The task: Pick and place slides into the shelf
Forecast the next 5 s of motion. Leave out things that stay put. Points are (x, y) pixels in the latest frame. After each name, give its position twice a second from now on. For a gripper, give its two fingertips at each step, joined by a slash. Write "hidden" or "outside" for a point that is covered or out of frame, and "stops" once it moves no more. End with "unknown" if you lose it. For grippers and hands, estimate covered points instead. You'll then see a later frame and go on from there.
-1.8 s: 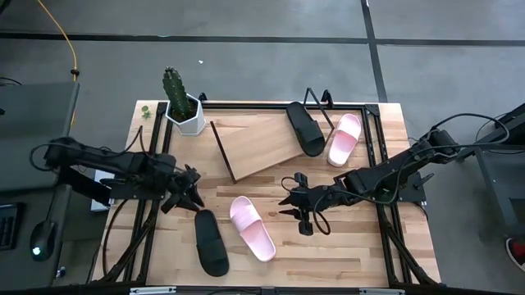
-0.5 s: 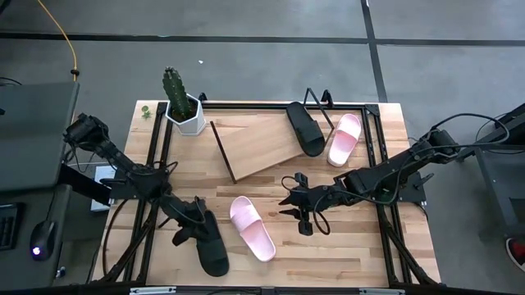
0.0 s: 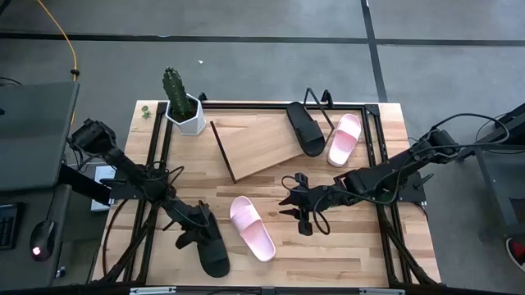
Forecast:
black slide sandal: (212, 243) (214, 246) (215, 246) (215, 247) (215, 247) (216, 249) (217, 251) stops
robot's left gripper: (210, 240)/(208, 245) (206, 245)/(204, 250) (209, 245)/(207, 251) (210, 241)/(209, 247) (212, 243)/(210, 249) (215, 248)/(213, 254) (220, 261)/(217, 267) (219, 262)/(217, 267) stops

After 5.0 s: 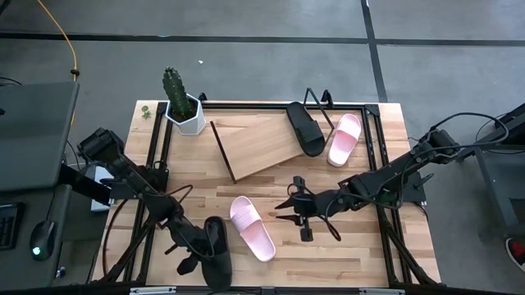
black slide sandal: (217, 253) (221, 241) (221, 225) (228, 207) (232, 189) (235, 187) (239, 189) (241, 189) (245, 192) stops
robot's left gripper: (217, 265)/(217, 265) (220, 252)/(220, 252) (220, 235)/(220, 235) (227, 218)/(227, 219) (234, 196)/(234, 196) (236, 194)/(236, 195) (241, 198)/(241, 198) (241, 197)/(241, 198) (248, 200)/(248, 201) stops
robot's right gripper: (276, 217)/(275, 210) (273, 227)/(271, 220) (272, 223)/(270, 216) (276, 214)/(275, 202) (284, 208)/(285, 198) (276, 213)/(277, 206) (272, 215)/(272, 208) (269, 217)/(269, 209) (264, 217)/(263, 210) (250, 224)/(248, 218) (251, 219)/(249, 212)

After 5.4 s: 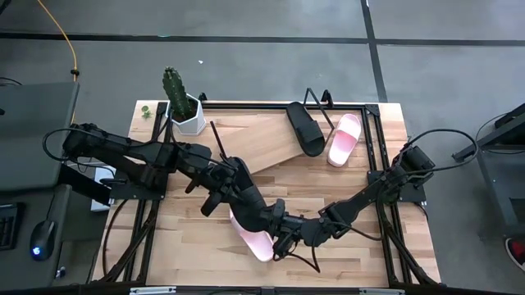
black slide sandal: (245, 194) (244, 195) (243, 195) (245, 194) (253, 183) (264, 168) (275, 153) (279, 140) (278, 134) (279, 131) (282, 128)
robot's left gripper: (247, 205)/(246, 205) (246, 205)/(246, 205) (246, 205)/(246, 205) (247, 203)/(244, 209) (246, 199)/(241, 209) (243, 194)/(238, 204) stops
robot's right gripper: (251, 219)/(249, 212) (250, 219)/(250, 218) (250, 218)/(250, 218) (251, 218)/(250, 217) (253, 213)/(253, 212) (263, 207)/(263, 206) (275, 188)/(275, 188) (280, 152)/(280, 151) (278, 145)/(278, 145) (280, 142)/(279, 141) (285, 132)/(284, 131)

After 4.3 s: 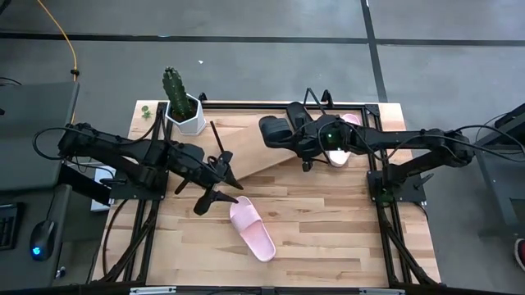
black slide sandal: (277, 133) (281, 130) (284, 126) (286, 125) (285, 127) (286, 130) (287, 133) (288, 135) stops
robot's right gripper: (279, 144)/(278, 144) (282, 135)/(282, 135) (287, 132)/(287, 131) (288, 135)/(287, 134) (285, 138)/(285, 137) (289, 145)/(289, 144) (291, 150)/(290, 148) (292, 154)/(291, 151) (292, 159)/(290, 152) stops

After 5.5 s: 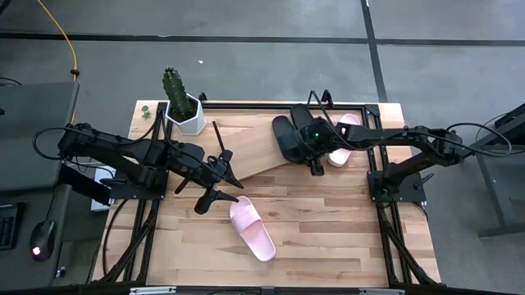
robot's right gripper: (297, 164)/(295, 154) (297, 163)/(295, 153) (293, 161)/(292, 151) (285, 153)/(285, 143) (284, 158)/(283, 148) (287, 163)/(287, 152) (300, 170)/(302, 160) (312, 171)/(315, 161) (323, 166)/(327, 156) (334, 161)/(338, 151) (341, 157)/(345, 148)

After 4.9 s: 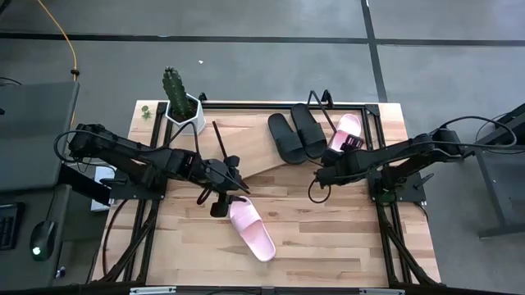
robot's right gripper: (339, 157)/(343, 148) (346, 155)/(351, 146) (348, 156)/(354, 146) (350, 158)/(355, 147) (347, 155)/(354, 145) (347, 149)/(351, 145) (339, 157)/(344, 150) (350, 132)/(358, 124) (357, 122)/(366, 114) (349, 114)/(358, 107) (342, 115)/(349, 108)

